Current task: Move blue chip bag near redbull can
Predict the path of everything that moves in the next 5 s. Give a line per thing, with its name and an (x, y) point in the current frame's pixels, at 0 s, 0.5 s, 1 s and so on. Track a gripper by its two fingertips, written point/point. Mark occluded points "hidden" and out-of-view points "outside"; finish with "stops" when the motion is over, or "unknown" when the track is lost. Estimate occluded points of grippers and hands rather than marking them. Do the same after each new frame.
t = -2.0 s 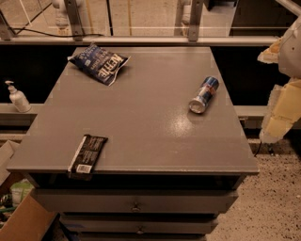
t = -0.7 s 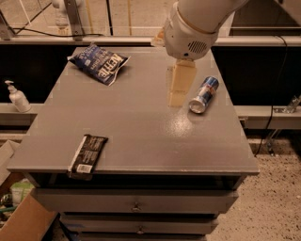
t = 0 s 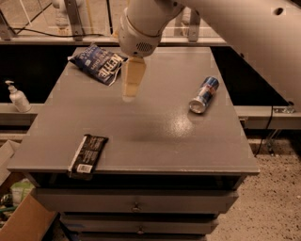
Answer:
robot gripper: (128, 100)/(111, 39) (110, 94)/(99, 41) (97, 86)/(92, 40) (99, 87)/(93, 42) (107, 88)/(102, 46) (114, 83)/(113, 47) (114, 75)/(118, 45) (106, 73)/(111, 46) (102, 72)/(107, 48) (101, 71)/(106, 51) (103, 69)/(107, 56)

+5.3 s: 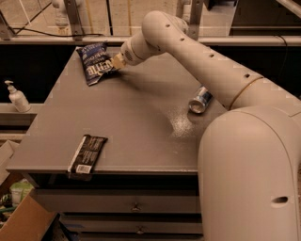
blue chip bag: (96, 63) (109, 60) (122, 58) (135, 57) (150, 60) (164, 63) (175, 66) (181, 67) (183, 66) (186, 71) (187, 72)
redbull can: (204, 95) (204, 95) (204, 95) (204, 95) (204, 95) (204, 95) (204, 95) (204, 95) (204, 95) (208, 98) (214, 102)
robot gripper: (104, 68)/(107, 60) (115, 63)/(117, 56) (126, 58)/(127, 51) (138, 55)/(138, 49) (153, 56)/(153, 50) (168, 59)/(168, 53) (179, 62)/(179, 56) (186, 61)/(185, 55) (189, 61)/(189, 55) (190, 66)/(187, 52) (188, 71)/(185, 48)

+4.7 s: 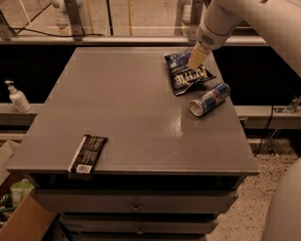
redbull can: (210, 99) (216, 103) (223, 107) (224, 108) (226, 110) (224, 109) (224, 108) (224, 109) (223, 108) (224, 108) (226, 110)
robot gripper: (190, 68)/(186, 51) (187, 73)/(185, 47) (185, 77)/(184, 42) (187, 80)/(188, 43) (190, 84)/(192, 44) (198, 92)/(202, 48) (209, 98)/(214, 51) (199, 99)/(204, 52) (182, 94)/(188, 52) (171, 90)/(178, 51) (172, 87)/(179, 49)

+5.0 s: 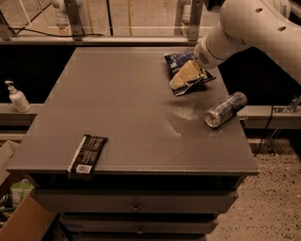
blue chip bag: (187, 72) (187, 72) (187, 72) (186, 73) (188, 74) (190, 77) (192, 79) (191, 83) (193, 85) (193, 85) (190, 87)
robot gripper: (172, 87)/(179, 49) (176, 84)/(182, 51) (180, 81)/(184, 55) (185, 77)/(187, 64) (188, 78)/(189, 69) (190, 82)/(190, 72) (191, 85)/(192, 75) (190, 90)/(191, 79) (192, 92)/(193, 81) (192, 92)/(193, 82) (190, 98)/(192, 75)

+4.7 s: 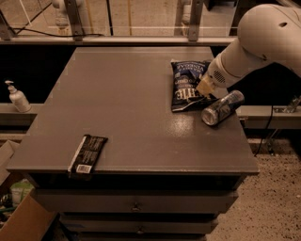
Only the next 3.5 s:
robot gripper: (192, 92)/(193, 82) (188, 100)/(192, 72) (186, 102)/(192, 63) (189, 94)/(197, 54) (209, 76)/(219, 40) (230, 65)/(242, 32) (244, 67)/(261, 37) (262, 69)/(282, 40)

